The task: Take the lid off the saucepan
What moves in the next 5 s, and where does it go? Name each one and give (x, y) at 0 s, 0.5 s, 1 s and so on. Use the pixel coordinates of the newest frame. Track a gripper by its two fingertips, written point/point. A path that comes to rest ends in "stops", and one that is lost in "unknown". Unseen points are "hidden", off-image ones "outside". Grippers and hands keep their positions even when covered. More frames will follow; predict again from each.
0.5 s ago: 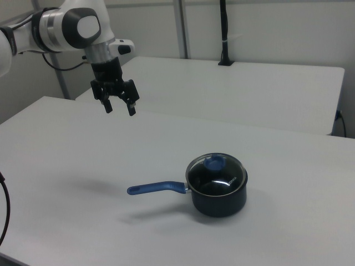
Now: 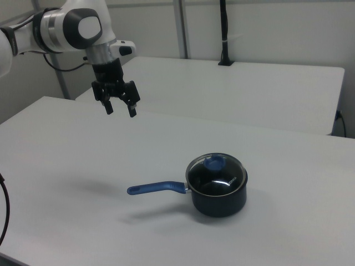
glass lid with blue knob: (216, 174) (216, 174) (216, 174) (216, 174) (216, 174) (216, 174) (216, 174) (215, 171) (207, 165) (169, 164) (131, 162)
gripper: (133, 116)/(112, 114) (133, 116)/(113, 114) (143, 117)/(123, 114) (175, 125)/(155, 119) (222, 153)/(204, 140) (224, 167)/(206, 152) (224, 173)/(207, 158) (223, 174)/(212, 165) (218, 161)/(207, 152) (170, 133)/(159, 127) (133, 154)/(123, 150)

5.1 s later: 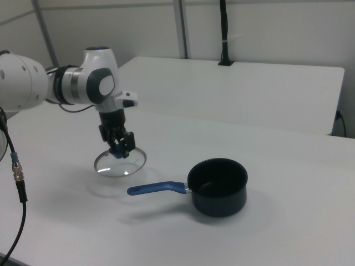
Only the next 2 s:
glass lid with blue knob: (120, 161) (115, 175) (113, 180) stops
gripper: (127, 159)/(117, 155) (120, 177)/(109, 173) (121, 178)/(108, 174) (127, 154)/(109, 150) (120, 125)/(98, 125)

